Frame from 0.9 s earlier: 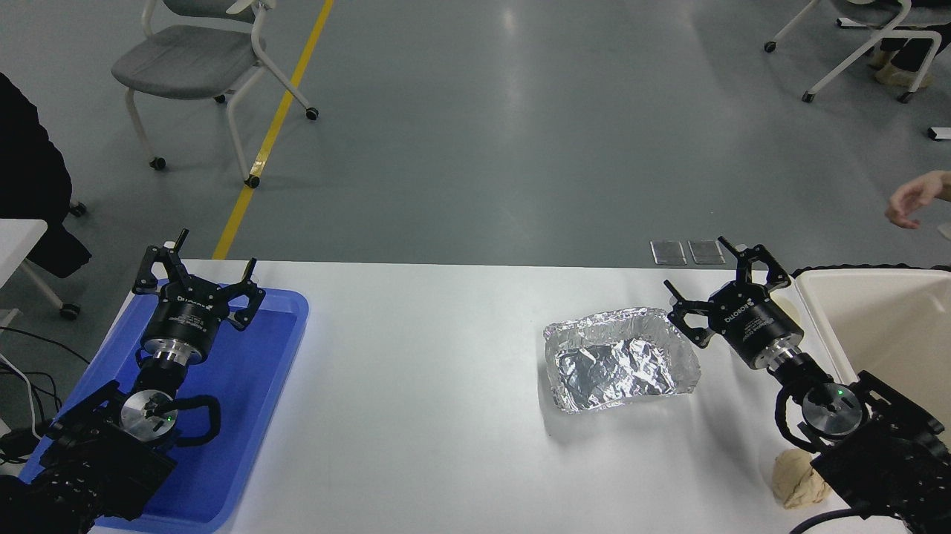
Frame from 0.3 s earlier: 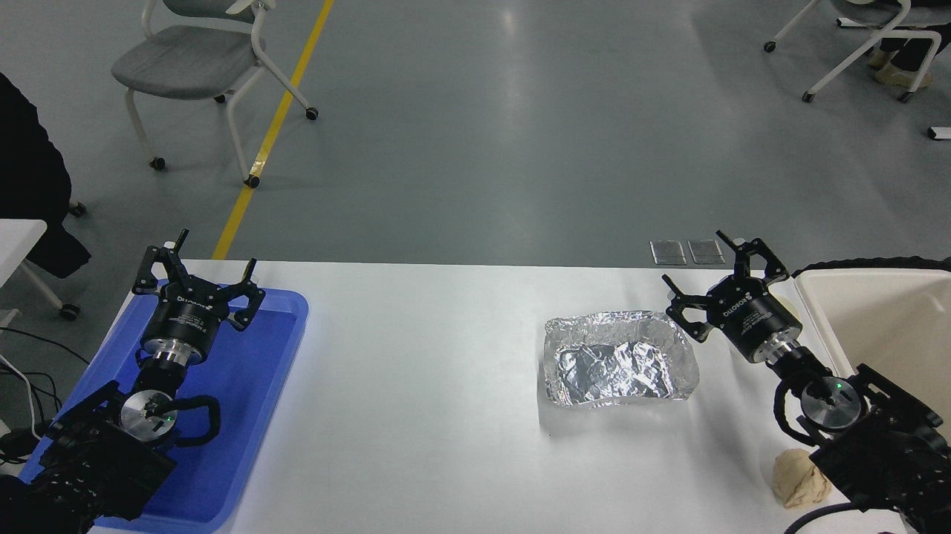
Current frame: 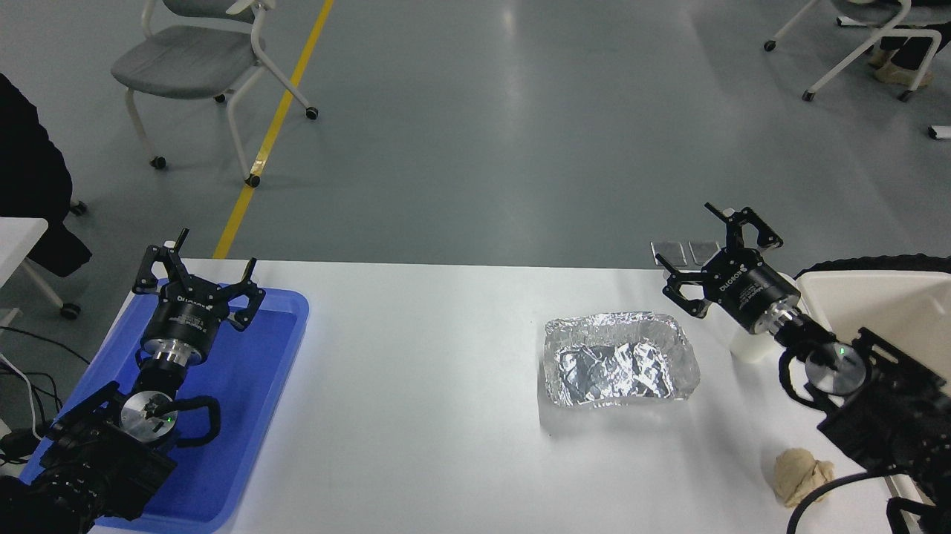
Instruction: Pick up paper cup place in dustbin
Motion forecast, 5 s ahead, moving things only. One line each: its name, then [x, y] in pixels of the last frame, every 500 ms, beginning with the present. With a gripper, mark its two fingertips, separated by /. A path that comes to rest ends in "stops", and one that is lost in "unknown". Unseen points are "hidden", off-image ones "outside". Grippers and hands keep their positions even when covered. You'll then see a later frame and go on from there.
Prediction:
robot's right gripper: [700, 208]/[657, 255] [694, 149]/[686, 212] [688, 191]/[734, 227] [748, 275]/[822, 271] [771, 313]/[859, 310] [778, 308]/[866, 304] [768, 283]/[838, 276] [783, 303]/[848, 302] [783, 303]/[847, 305] [767, 308]/[819, 313] [785, 319]/[809, 322]

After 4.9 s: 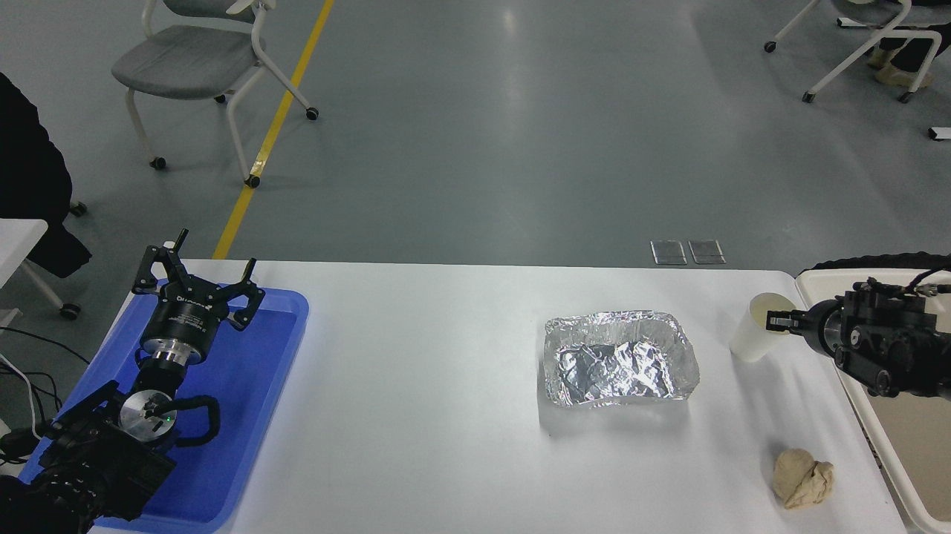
white paper cup: [762, 328] [767, 329] [786, 294] [836, 227] [871, 189] hidden hidden [938, 351] [914, 369] hidden hidden
robot's right gripper: [783, 317]/[809, 320] [796, 327]/[796, 327] [807, 292]/[807, 292] [862, 205]/[862, 205] [905, 162]/[905, 162] outside outside outside [923, 362]/outside [921, 314]/outside [837, 234]/[913, 241]

